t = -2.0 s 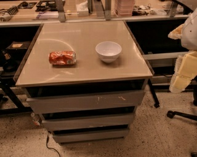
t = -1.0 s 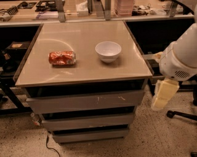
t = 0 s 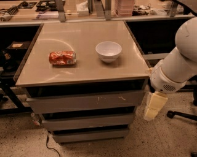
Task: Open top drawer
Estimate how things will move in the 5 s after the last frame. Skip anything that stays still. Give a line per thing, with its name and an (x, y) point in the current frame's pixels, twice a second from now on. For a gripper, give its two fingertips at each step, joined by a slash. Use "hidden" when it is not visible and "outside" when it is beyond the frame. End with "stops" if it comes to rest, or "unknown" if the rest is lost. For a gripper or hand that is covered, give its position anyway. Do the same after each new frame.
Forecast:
grey top drawer: (86, 98) (86, 98) (86, 98) (86, 98) (86, 98) (86, 98) (86, 98) (86, 98) (86, 98) (86, 101) (86, 103)
robot gripper with yellow fingers: (146, 71)/(148, 119) (141, 81)/(142, 128) (131, 91)/(132, 137) (127, 92)/(127, 134) (123, 92)/(122, 132) (120, 89)/(120, 127) (119, 88)/(118, 124) (118, 89)/(117, 123) (117, 89)/(117, 123) (120, 93)/(119, 132) (120, 98)/(121, 140)

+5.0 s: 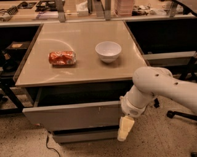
grey top drawer: (86, 103) (86, 106) (86, 107) (86, 110) (86, 113) (86, 117) (86, 120) stops
robot gripper with yellow fingers: (120, 98)/(121, 140) (120, 101)/(121, 141) (119, 102)/(122, 142) (122, 109)/(126, 153) (125, 116)/(130, 156) (131, 126)/(137, 156) (143, 139)/(152, 156) (142, 135)/(149, 156) (140, 131)/(145, 156) (139, 129)/(143, 156) (139, 129)/(142, 156)

